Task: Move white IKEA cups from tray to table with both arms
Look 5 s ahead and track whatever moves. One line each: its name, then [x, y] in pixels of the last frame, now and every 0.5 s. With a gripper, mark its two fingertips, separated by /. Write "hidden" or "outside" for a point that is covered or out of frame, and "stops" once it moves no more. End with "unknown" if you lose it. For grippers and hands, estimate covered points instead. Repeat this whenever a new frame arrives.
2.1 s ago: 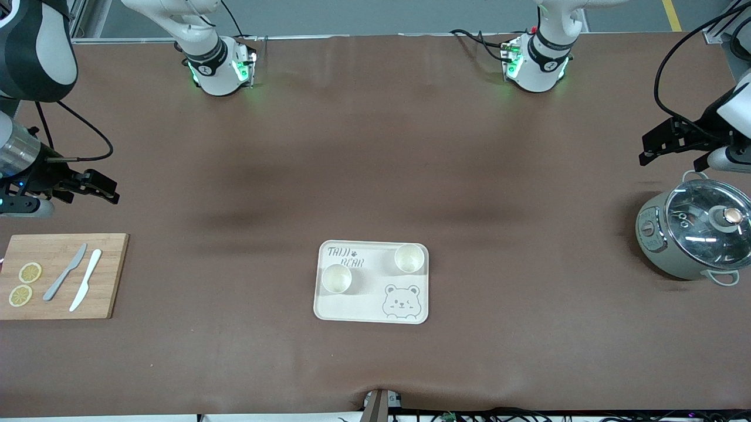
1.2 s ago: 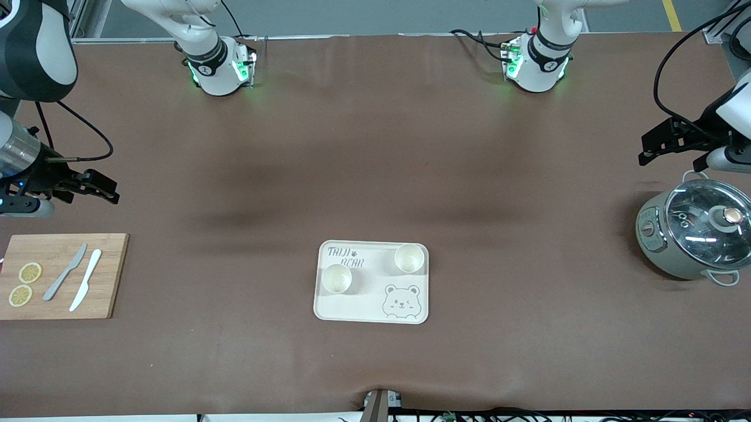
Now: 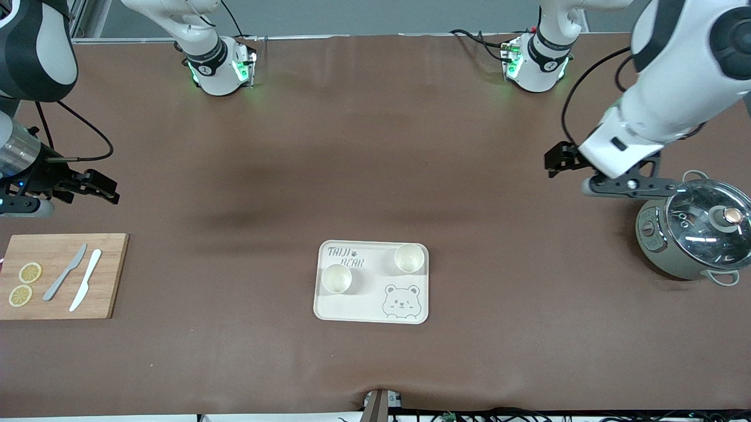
robot's left gripper: [552, 174]/[598, 176] [510, 188]/[554, 188] [467, 207]/[507, 206] [436, 225]/[473, 226] [419, 240]/[455, 241] [413, 248]/[448, 250] [413, 257]/[447, 260] [414, 259]/[447, 262] stops

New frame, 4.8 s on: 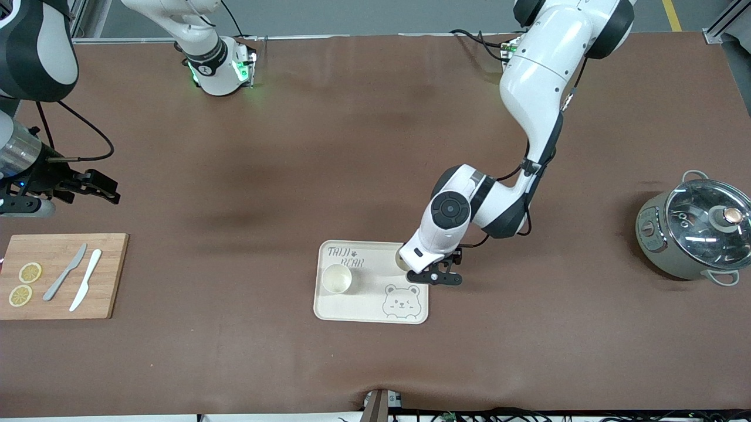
white cup: [408, 258] [409, 257] [411, 257] [411, 257] [418, 255] [442, 251] [471, 242] [494, 235] [516, 231] [527, 228] [525, 221]
robot's left gripper: [410, 261]/[442, 263] [415, 262]/[435, 263] [422, 264]/[423, 264] [422, 264]/[423, 264] [422, 266]/[423, 266] [439, 259]/[441, 259] [488, 247]/[489, 247] [507, 240]/[509, 240] [526, 238]/[527, 238] [544, 234]/[545, 235] [532, 227]/[534, 227]
robot's right gripper: [75, 200]/[117, 200] [75, 200]/[117, 200] [75, 200]/[117, 200] [75, 200]/[117, 201] [86, 201]/[129, 201] [85, 201]/[128, 201] [119, 197]/[160, 202] [176, 198]/[215, 208] [216, 217]/[252, 232] [261, 239]/[293, 258] [278, 257]/[309, 274]

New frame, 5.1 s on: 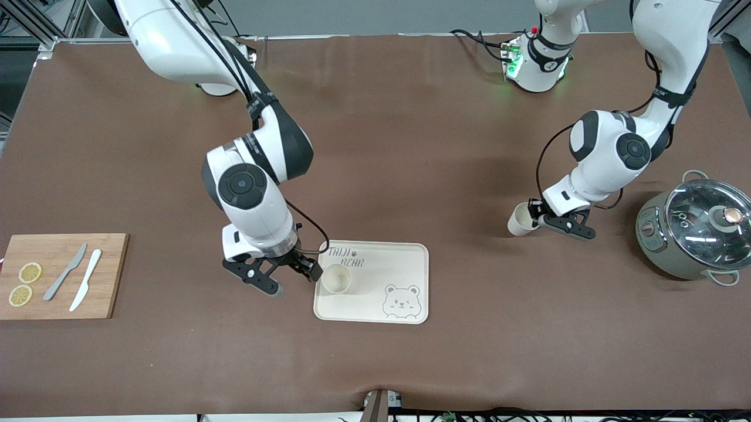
white cup: [523, 219] [555, 217] [555, 216] [562, 213] [568, 210] stops
robot's left gripper: [534, 225]/[536, 226] [566, 224]/[568, 224] [566, 222]/[568, 222] [583, 217]/[584, 218] [579, 216]/[580, 217] [579, 216]/[580, 217] [579, 217]/[580, 218] [576, 217]/[583, 220] [575, 217]/[585, 221] stops
robot's right gripper: [281, 260]/[312, 277] [277, 267]/[309, 280] [281, 266]/[311, 280] [295, 263]/[322, 282] [298, 269]/[323, 287] [307, 263]/[333, 280] [310, 260]/[337, 277] [310, 261]/[336, 277] [311, 262]/[337, 278] [319, 267]/[332, 275] [326, 271]/[327, 271]

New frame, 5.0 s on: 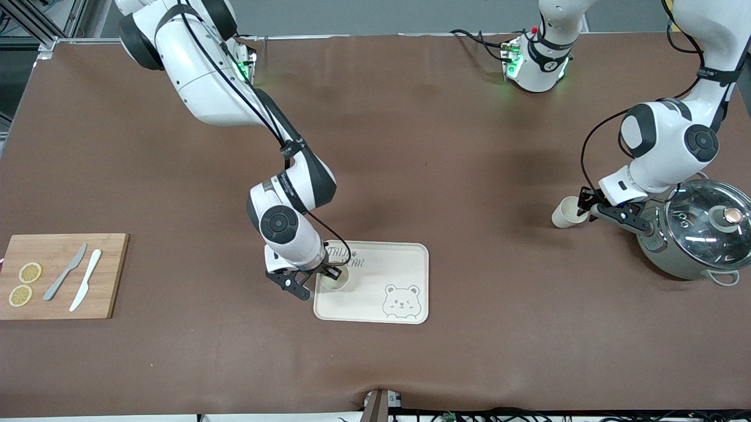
white cup: [334, 277] [332, 277] [320, 266] [257, 245] [167, 232] [144, 234] [161, 238] [176, 242] [180, 242] [184, 243] [187, 244]
robot's left gripper: [579, 214]/[590, 219] [583, 207]/[595, 212] [585, 204]/[609, 213] [593, 210]/[628, 222] [605, 219]/[642, 229] [597, 230]/[637, 237] [560, 236]/[600, 239] [510, 236]/[549, 235] [520, 232]/[563, 230] [568, 220]/[615, 221] [610, 192]/[661, 195]
robot's right gripper: [326, 271]/[327, 271] [326, 271]/[327, 272] [311, 259]/[312, 260] [245, 238]/[247, 239] [152, 227]/[154, 227] [128, 239]/[130, 239] [149, 247]/[151, 247] [166, 243]/[167, 243] [171, 242]/[172, 242] [174, 242]/[176, 242] [178, 246]/[179, 246]

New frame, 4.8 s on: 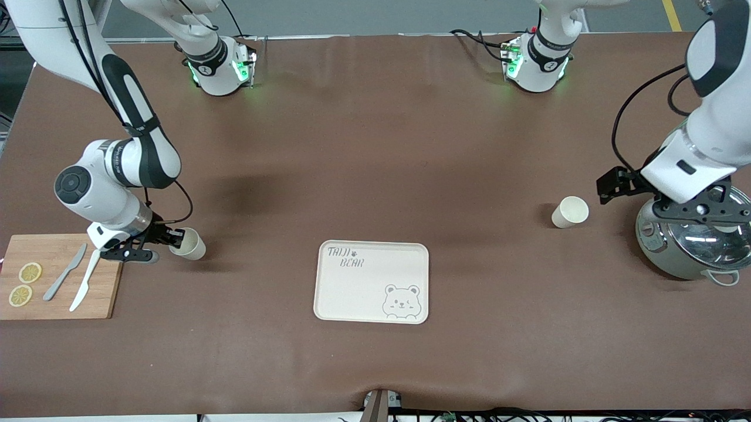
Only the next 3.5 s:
robot's left gripper: [602, 201]/[652, 204] [631, 177]/[683, 179] [645, 161]/[698, 162] [646, 161]/[699, 161] [656, 161]/[710, 161] [662, 162]/[716, 163] [666, 168]/[721, 169] [665, 172]/[719, 174]
robot's right gripper: [176, 245]/[178, 245] [179, 247]/[181, 247] [177, 249]/[184, 249] [164, 248]/[192, 249] [147, 240]/[178, 242] [99, 201]/[137, 201] [66, 169]/[111, 168] [68, 169]/[112, 169]

